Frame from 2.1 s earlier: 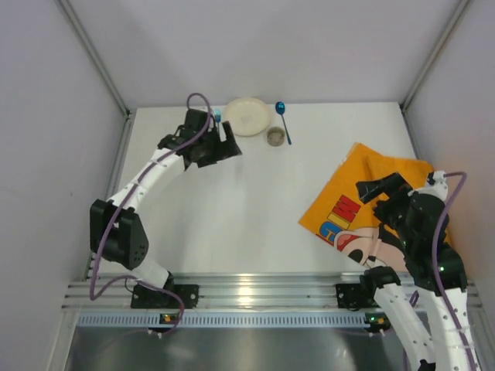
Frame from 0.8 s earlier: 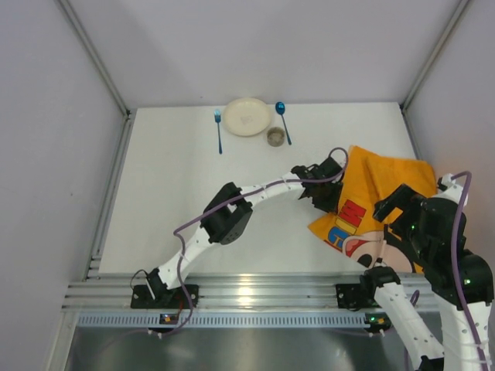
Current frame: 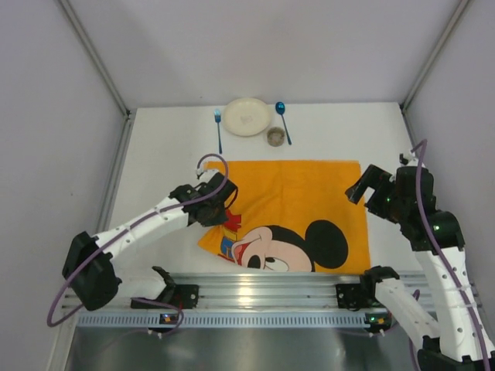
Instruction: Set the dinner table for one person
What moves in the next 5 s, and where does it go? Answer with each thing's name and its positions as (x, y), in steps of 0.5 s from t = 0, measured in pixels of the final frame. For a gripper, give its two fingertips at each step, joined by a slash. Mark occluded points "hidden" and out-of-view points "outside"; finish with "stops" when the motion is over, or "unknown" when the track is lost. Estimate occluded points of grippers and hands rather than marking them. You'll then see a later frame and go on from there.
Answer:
orange Mickey Mouse placemat: (288, 217) (279, 218) (278, 216) (255, 204) stops
cream plate: (247, 117) (247, 117) (247, 117) (247, 117) (247, 117) (247, 117) (247, 117) (247, 117) (253, 118) (256, 122) (253, 156)
small gray cup: (275, 137) (275, 137) (275, 137) (275, 137) (275, 137) (276, 138) (288, 148) (306, 181) (307, 185) stops
robot's left gripper: (219, 220)/(219, 220) (201, 215)/(228, 211) (225, 196)/(249, 195) (206, 182)/(229, 179) (203, 188)/(227, 183) (196, 187)/(221, 182) (193, 147)/(217, 141) (217, 140)/(237, 133) (225, 132)/(240, 124) (237, 125)/(237, 125) (218, 139)/(218, 139)
robot's right gripper: (348, 191)/(373, 203) (332, 194)/(357, 204) (320, 150)/(345, 158) (285, 136)/(307, 142) (275, 133)/(291, 139) (280, 141)/(283, 142) (295, 151)/(295, 151) (310, 182)/(316, 183) (308, 171)/(325, 175) (305, 158)/(322, 161) (263, 124)/(276, 127)

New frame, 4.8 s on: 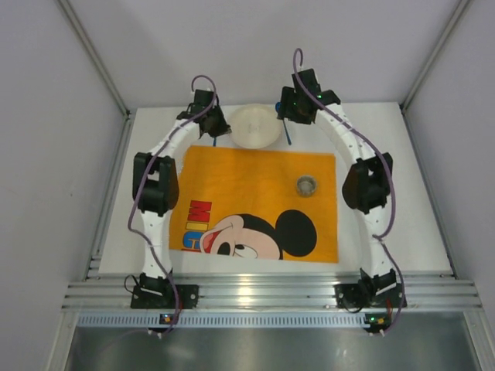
cream plate: (254, 126) (252, 191) (259, 222) stops
blue spoon: (284, 121) (284, 121) (284, 121) (284, 121) (287, 123) (288, 124) (291, 126) (293, 127) (293, 127) (282, 125) (282, 125)
robot's left gripper: (230, 130)/(230, 130) (220, 195)/(220, 195) (230, 213)/(237, 212) (223, 216)/(239, 213) (214, 208)/(231, 206) (215, 204)/(232, 202) (210, 211)/(227, 210) (216, 196)/(232, 196) (216, 196)/(232, 197) (211, 199)/(227, 198) (224, 146)/(242, 145)
robot's right gripper: (281, 118)/(296, 121) (275, 123)/(286, 126) (289, 127)/(299, 130) (282, 131)/(288, 131) (291, 135)/(293, 135) (290, 138)/(294, 138) (294, 140)/(294, 140) (300, 143)/(300, 143) (284, 125)/(296, 126) (288, 134)/(294, 135) (279, 116)/(297, 127)

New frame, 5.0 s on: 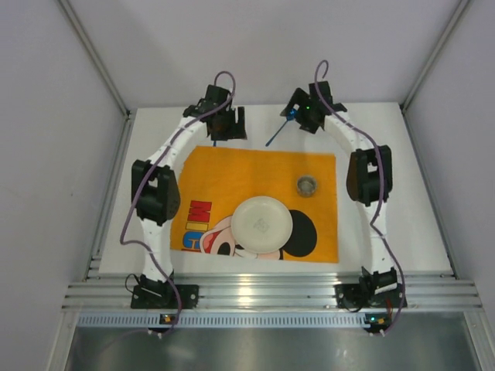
blue spoon: (282, 125) (282, 125) (283, 126) (293, 129) (297, 131) (297, 131) (297, 131) (295, 131) (295, 131) (297, 125) (313, 109)
robot's left gripper: (227, 140)/(246, 138) (252, 121)/(266, 113) (276, 117)/(286, 107) (309, 144)/(313, 139) (282, 81)/(285, 70) (226, 137)/(238, 127) (210, 153)/(224, 143) (205, 164)/(220, 153) (199, 164)/(214, 153) (200, 167)/(216, 157) (202, 171)/(218, 162)
robot's right gripper: (282, 114)/(300, 126) (339, 127)/(358, 143) (346, 161)/(366, 178) (342, 159)/(363, 175) (321, 93)/(340, 106) (283, 121)/(301, 126) (293, 121)/(307, 125) (292, 134)/(296, 135) (295, 139)/(295, 139) (297, 135)/(297, 135) (314, 103)/(314, 103)

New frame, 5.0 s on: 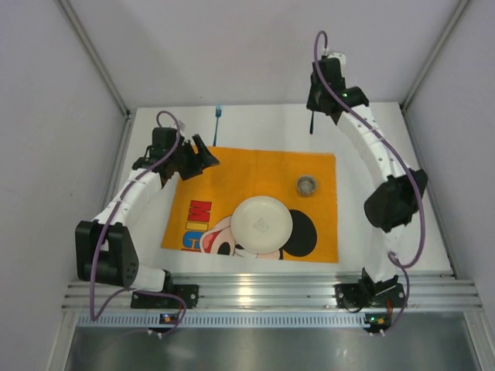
blue spoon: (313, 109) (308, 208) (304, 223) (302, 227) stops
robot's left gripper: (202, 171)/(218, 162) (203, 178)/(220, 170) (205, 181)/(221, 173) (205, 181)/(221, 173) (204, 142)/(220, 136) (212, 125)/(222, 121) (225, 119)/(235, 118) (217, 121)/(226, 120) (213, 114)/(223, 114) (214, 124)/(220, 123) (216, 122)/(216, 122)
robot's right gripper: (314, 103)/(314, 103) (309, 208)/(309, 208) (304, 226)/(304, 226) (300, 230)/(303, 230) (299, 218)/(320, 220) (311, 225)/(333, 226) (320, 228)/(342, 229) stops

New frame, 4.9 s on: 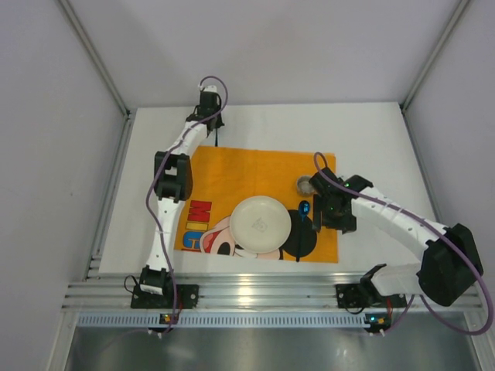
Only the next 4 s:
orange Mickey Mouse placemat: (254, 204) (254, 204) (254, 204) (254, 204) (254, 204) (254, 204) (255, 201) (257, 191) (258, 183)
cream plate: (260, 224) (260, 224) (260, 224) (260, 224) (260, 224) (260, 224) (261, 220) (264, 209) (266, 201)
small gray cup: (306, 185) (306, 185) (306, 185) (306, 185) (306, 185) (306, 185) (306, 181) (306, 170) (306, 162)
blue spoon: (301, 228) (301, 228) (301, 228) (301, 228) (301, 228) (301, 228) (302, 224) (304, 211) (306, 202)
blue fork: (217, 125) (207, 106) (200, 143) (210, 194) (215, 217) (215, 219) (216, 215) (219, 206) (222, 199)
robot's left gripper: (217, 122)/(217, 122) (209, 112)/(209, 112) (201, 141)/(201, 141) (214, 207)/(214, 207) (207, 213)/(222, 211) (183, 166)/(202, 161) (189, 155)/(192, 154) (193, 147)/(193, 147) (182, 140)/(194, 135)
robot's right gripper: (320, 230)/(341, 231) (316, 182)/(339, 184) (317, 157)/(340, 162) (318, 146)/(338, 153) (318, 149)/(338, 157) (323, 158)/(339, 166) (324, 160)/(324, 160) (325, 139)/(325, 139) (325, 126)/(337, 136)

